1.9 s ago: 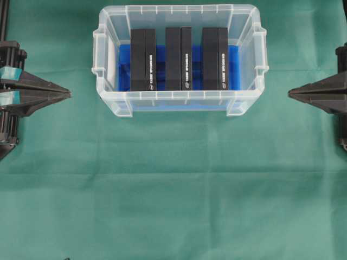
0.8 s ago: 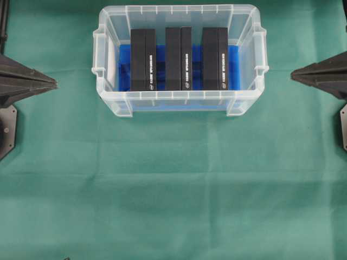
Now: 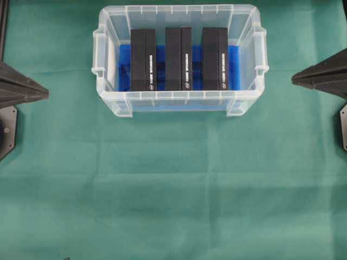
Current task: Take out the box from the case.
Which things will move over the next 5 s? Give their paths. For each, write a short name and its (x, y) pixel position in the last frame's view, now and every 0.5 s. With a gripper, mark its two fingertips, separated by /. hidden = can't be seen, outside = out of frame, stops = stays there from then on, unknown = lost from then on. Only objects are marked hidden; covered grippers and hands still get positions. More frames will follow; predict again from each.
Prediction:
robot's left gripper: (42, 93)/(42, 94) (13, 105)/(13, 106) outside (2, 110)/(3, 111) (1, 109)/(1, 109) outside outside outside outside/(16, 47) stops
robot's right gripper: (296, 85)/(296, 83) (313, 101)/(314, 99) (337, 99)/(337, 98) (334, 94)/(335, 94) (339, 94)/(341, 93) (338, 73)/(340, 73) (334, 31)/(335, 30) (332, 25)/(335, 25) (311, 26)/outside stops

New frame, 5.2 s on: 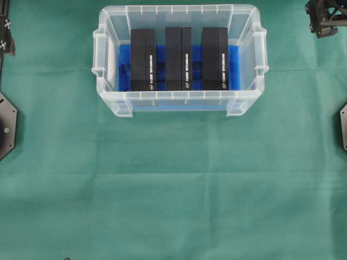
robot's right gripper: (312, 24)/outside (302, 23)/(346, 21) (237, 24)/(280, 20) (173, 29)/(215, 25) (155, 28)/(198, 26) (154, 31)/(197, 28) (153, 35)/(196, 32) (153, 36)/(197, 33) (153, 36)/(196, 34) (155, 45)/(197, 42) (158, 53)/(198, 50)

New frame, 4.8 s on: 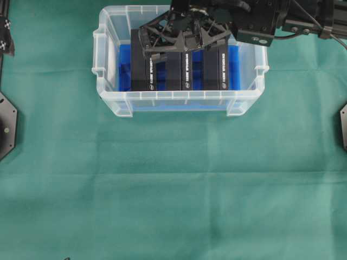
black camera box: (178, 62) (178, 62) (178, 62) (179, 62) (182, 62) (180, 61) (183, 59) (185, 55) (188, 49) (189, 46) (189, 46)
robot's right gripper: (157, 51)/(198, 47) (158, 58)/(197, 54) (160, 58)/(198, 54) (160, 61)/(196, 59) (165, 61)/(193, 60) (162, 58)/(190, 58) (166, 47)/(196, 47) (166, 40)/(199, 40) (169, 31)/(204, 31) (170, 26)/(205, 28) (169, 26)/(205, 28)

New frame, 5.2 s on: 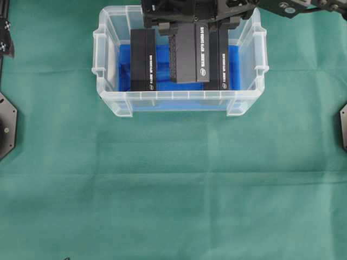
black camera box: (189, 45) (189, 45) (188, 52) (190, 89) (190, 142) (192, 169) (188, 173) (185, 177) (185, 177) (184, 174) (184, 171)
robot's right gripper: (169, 26)/(205, 28) (170, 26)/(205, 27) (169, 29)/(205, 30) (168, 69)/(205, 68) (170, 137)/(208, 136) (174, 155)/(212, 154) (170, 165)/(203, 164) (171, 172)/(199, 172) (170, 172)/(199, 171) (165, 170)/(205, 169) (165, 171)/(205, 169)

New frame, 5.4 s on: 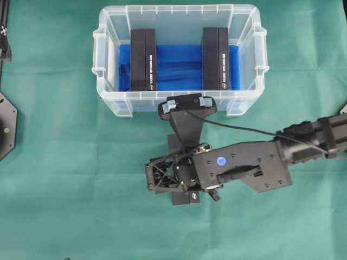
robot's left gripper: outside/(12, 53) outside/(12, 52) outside/(13, 53) outside/(13, 53) outside/(14, 54) outside/(18, 54) outside/(18, 54) outside/(18, 54) (4, 47)/(47, 48) (69, 43)/(113, 45) (122, 41)/(167, 44)
robot's right gripper: (163, 170)/(203, 169) (167, 152)/(213, 153) (172, 145)/(221, 143) (251, 155)/(302, 150) (314, 142)/outside (306, 88)/outside (306, 32)/outside (304, 33)/(346, 31) stops

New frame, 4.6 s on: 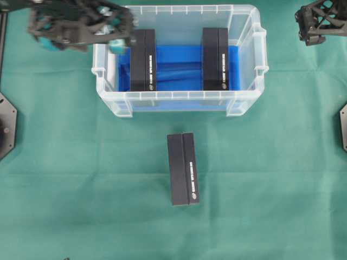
robot's left gripper: (84, 44)/(128, 46) (126, 43)/(170, 47) (121, 44)/(165, 48) (120, 42)/(164, 47) (119, 43)/(163, 47) (119, 43)/(163, 47) (117, 43)/(161, 47) (118, 52)/(159, 54) (124, 57)/(163, 59) (122, 64)/(160, 65) (124, 66)/(160, 66)
robot's right gripper: (304, 32)/(345, 30) (303, 32)/(345, 29) (302, 31)/(344, 28) (301, 30)/(343, 28) (301, 30)/(343, 28) (302, 30)/(343, 28) (302, 31)/(343, 29) (302, 33)/(343, 30) (300, 32)/(341, 29) (299, 31)/(339, 29) (297, 30)/(338, 28)

